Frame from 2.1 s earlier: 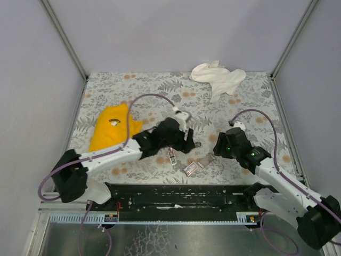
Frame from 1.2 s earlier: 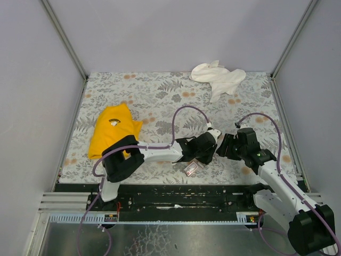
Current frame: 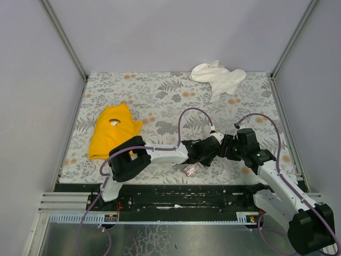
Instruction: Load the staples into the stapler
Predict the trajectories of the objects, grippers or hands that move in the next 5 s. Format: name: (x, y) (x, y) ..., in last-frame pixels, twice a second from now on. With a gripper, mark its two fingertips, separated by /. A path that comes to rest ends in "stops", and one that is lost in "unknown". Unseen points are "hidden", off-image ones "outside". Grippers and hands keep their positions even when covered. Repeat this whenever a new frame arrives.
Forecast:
robot's right gripper: (216, 152)/(226, 154) (217, 152)/(226, 154) (217, 153)/(226, 154) (216, 153)/(225, 155) (216, 153)/(225, 154) (216, 154)/(225, 155) (217, 154)/(226, 156) (214, 154)/(222, 156) (211, 155)/(218, 157) (216, 156)/(224, 159) (217, 156)/(225, 158)

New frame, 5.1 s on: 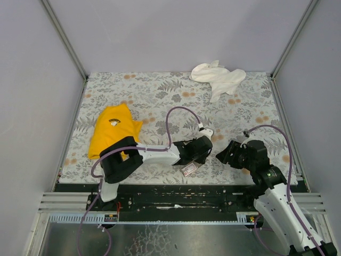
robot's left gripper: (201, 155)/(204, 156) (201, 157)/(203, 159) (203, 160)/(205, 161) (202, 157)/(206, 159) (204, 159)/(207, 161) (204, 162)/(206, 164) (202, 164)/(205, 166) (202, 163)/(206, 165) (201, 161)/(205, 163) stops

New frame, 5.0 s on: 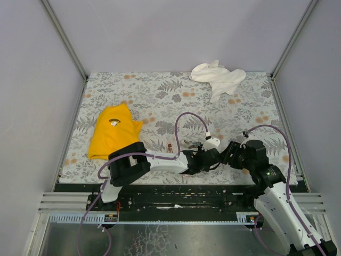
robot's left gripper: (202, 159)/(206, 161) (204, 158)/(206, 160) (202, 159)/(205, 160) (203, 155)/(208, 157) (201, 156)/(207, 158) (202, 157)/(207, 159) (203, 158)/(205, 159) (202, 159)/(203, 159) (192, 145)/(194, 145) (188, 141)/(189, 141) (189, 140)/(189, 140)
robot's right gripper: (217, 156)/(226, 159) (217, 157)/(226, 160) (217, 157)/(226, 159) (217, 157)/(226, 160) (217, 157)/(226, 160) (217, 157)/(226, 160) (217, 157)/(226, 160) (217, 157)/(226, 160) (209, 145)/(216, 147) (199, 135)/(201, 134) (191, 138)/(191, 136)

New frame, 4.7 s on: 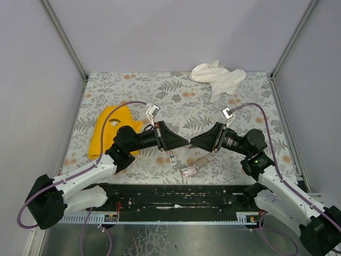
robot's left gripper: (189, 141)/(189, 141) (189, 140)/(189, 140) (190, 140)/(190, 140) (190, 139)/(190, 139) (190, 138)/(190, 138) (187, 137)/(190, 137) (182, 141)/(190, 139) (184, 144)/(193, 143) (180, 146)/(189, 145) (182, 144)/(187, 143) (186, 138)/(189, 138)
robot's right gripper: (191, 141)/(191, 138) (191, 137)/(191, 136) (191, 137)/(191, 136) (191, 138)/(191, 137) (191, 138)/(191, 137) (192, 139)/(192, 139) (202, 142)/(203, 142) stops

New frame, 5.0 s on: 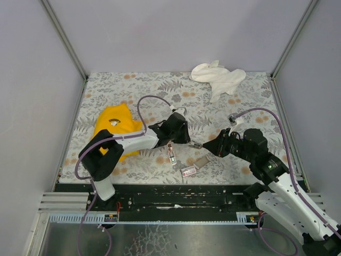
small dark metal stapler: (193, 144) (188, 146) (187, 147) (187, 146) (187, 146) (187, 146) (187, 146) (187, 146) (187, 146) (187, 146) hidden
robot's left gripper: (186, 138)/(189, 138) (184, 139)/(186, 140) (183, 138)/(188, 143) (174, 116)/(183, 122) (149, 108)/(164, 112) (146, 108)/(162, 111) (144, 107)/(160, 110) (144, 107)/(159, 109) (143, 107)/(159, 109) (147, 110)/(161, 112) (161, 140)/(172, 142)
robot's right gripper: (203, 144)/(205, 144) (201, 146)/(203, 146) (198, 152)/(199, 151) (192, 148)/(194, 147) (190, 149)/(192, 148) (189, 149)/(191, 148) (189, 148)/(191, 147) (189, 149)/(191, 148) (188, 150)/(190, 148) (187, 150)/(192, 146) (188, 152)/(197, 148)

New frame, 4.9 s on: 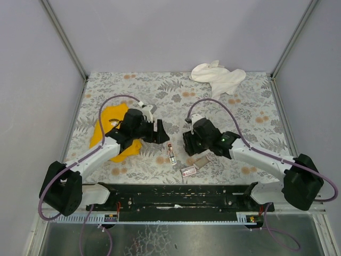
robot's left gripper: (159, 135)/(170, 138) (165, 142)/(175, 145) (169, 145)/(172, 146) (164, 145)/(166, 145) (160, 146)/(163, 146) (161, 151)/(164, 150) (166, 153)/(173, 153) (164, 152)/(178, 153) (156, 141)/(169, 138) (147, 145)/(160, 140) (148, 149)/(160, 143)
robot's right gripper: (186, 150)/(195, 145) (190, 158)/(199, 154) (190, 158)/(200, 155) (185, 156)/(195, 157) (178, 157)/(185, 159) (172, 159)/(178, 161) (171, 159)/(176, 160) (175, 158)/(183, 159) (175, 154)/(185, 149) (168, 164)/(177, 156) (171, 163)/(176, 159)

